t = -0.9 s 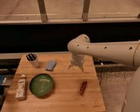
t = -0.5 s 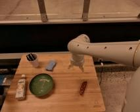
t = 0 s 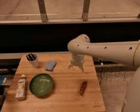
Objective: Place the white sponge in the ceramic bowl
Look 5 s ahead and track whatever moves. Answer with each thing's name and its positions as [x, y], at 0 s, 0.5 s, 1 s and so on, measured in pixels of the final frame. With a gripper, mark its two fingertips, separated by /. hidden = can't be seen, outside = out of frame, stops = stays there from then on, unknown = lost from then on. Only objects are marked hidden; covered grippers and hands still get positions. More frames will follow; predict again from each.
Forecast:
robot's right gripper: [70, 69]/[83, 71] [69, 69]/[83, 71] [69, 69]/[83, 71] [66, 66]/[79, 67] [54, 60]/[66, 60] [52, 60]/[65, 60] [50, 60]/[62, 60] [47, 61]/[58, 60] [46, 62]/[58, 62] [45, 64]/[56, 64] [46, 65]/[56, 65]

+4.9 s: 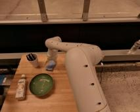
pale blue-white sponge: [51, 66] [51, 66] [49, 66] [48, 67] [48, 63] [50, 61] [51, 65] [48, 71] [43, 77] [41, 80] [41, 81]
robot's right gripper: [45, 65]/[56, 65] [46, 66]/[56, 66] [48, 67]/[53, 67] [50, 68]/[50, 68] [50, 63]/[51, 63] [51, 60]/[52, 60] [54, 64]/[55, 64] [50, 70]/[51, 69] [45, 76]/[46, 75] [42, 80]/[44, 79] [43, 80]/[44, 79]

